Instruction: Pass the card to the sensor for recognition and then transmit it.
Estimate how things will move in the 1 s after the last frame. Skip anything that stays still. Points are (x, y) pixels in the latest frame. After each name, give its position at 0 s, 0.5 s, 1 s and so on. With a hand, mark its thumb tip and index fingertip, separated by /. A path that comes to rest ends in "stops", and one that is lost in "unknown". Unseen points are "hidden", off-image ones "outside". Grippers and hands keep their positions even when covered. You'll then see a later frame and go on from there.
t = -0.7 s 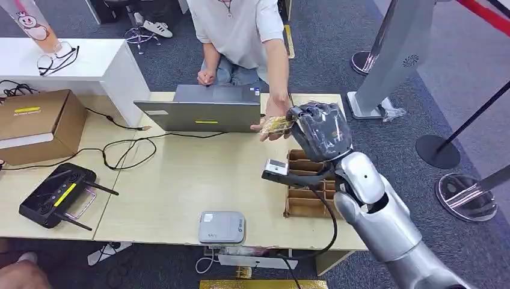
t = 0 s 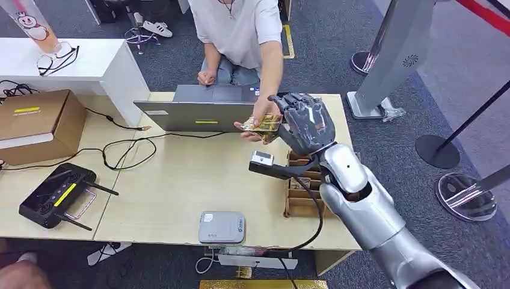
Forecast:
gold patterned card: (262, 124) (262, 118) (235, 55)
robot hand: (265, 142)/(270, 97) (269, 139)/(268, 86) (277, 132)/(268, 83)
human hand on the right: (256, 122)/(243, 135) (253, 116)/(240, 116) (231, 54)/(229, 53)

